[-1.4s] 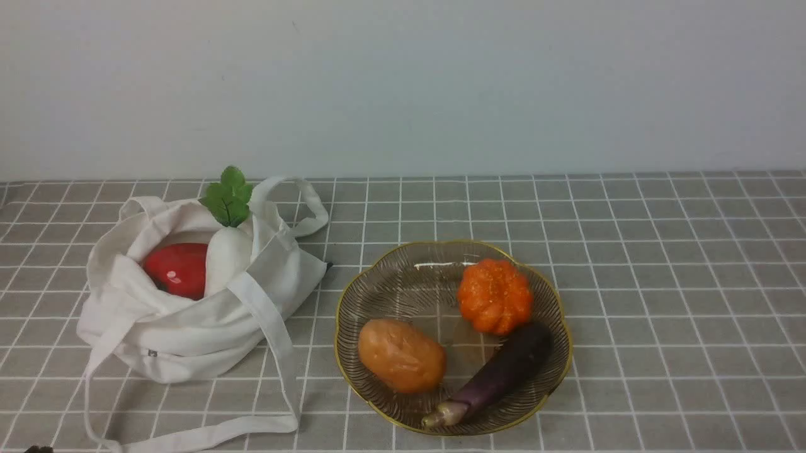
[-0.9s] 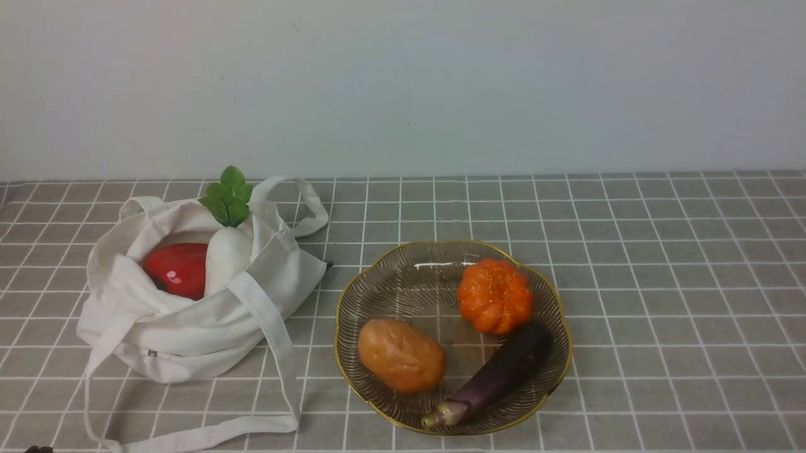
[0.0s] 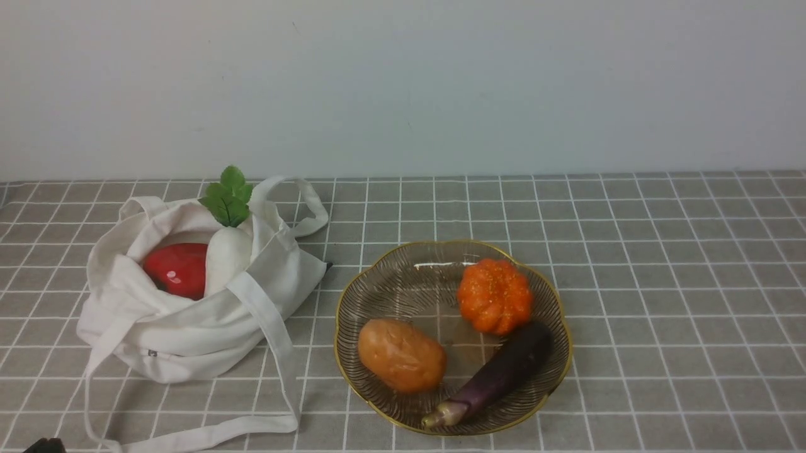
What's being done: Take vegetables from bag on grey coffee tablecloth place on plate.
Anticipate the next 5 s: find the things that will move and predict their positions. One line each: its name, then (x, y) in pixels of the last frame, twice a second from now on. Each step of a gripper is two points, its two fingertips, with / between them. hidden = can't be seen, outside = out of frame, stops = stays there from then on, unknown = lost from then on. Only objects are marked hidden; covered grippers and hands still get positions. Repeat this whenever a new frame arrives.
white radish with green leaves: (228, 249) (228, 249) (228, 249) (228, 249) (227, 250) (225, 255) (225, 257) (224, 260) (220, 263) (194, 214) (345, 208)
robot's left gripper: outside outside (149, 241)/(149, 241) (207, 231)/(207, 231) (199, 237)/(241, 241) (214, 250)/(233, 252) (210, 221)/(210, 221) (201, 247)/(243, 253) (209, 279)/(254, 285) (193, 214)/(232, 220) (308, 176)/(345, 187)

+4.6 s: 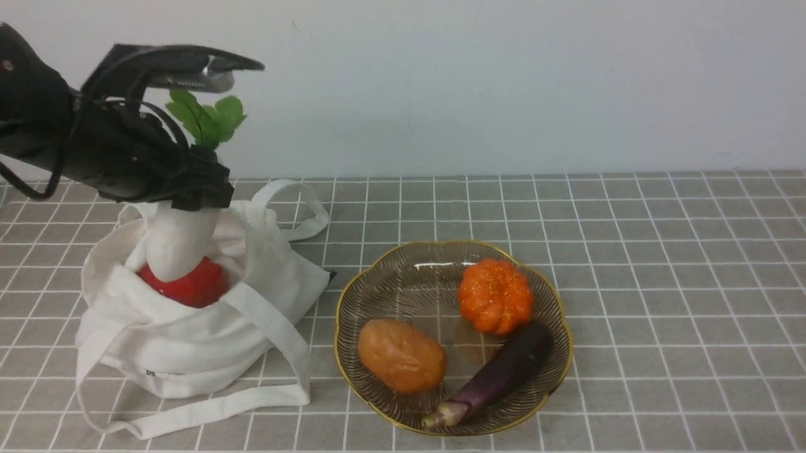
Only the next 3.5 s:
white radish with green leaves: (188, 201) (384, 210) (413, 251) (430, 276) stops
robot's left gripper: (183, 188)/(224, 194) (386, 203)/(421, 220) (427, 249)/(473, 258) (432, 210)/(458, 216) (234, 90)/(234, 90) (75, 110)/(75, 110) (79, 306)/(79, 306) outside

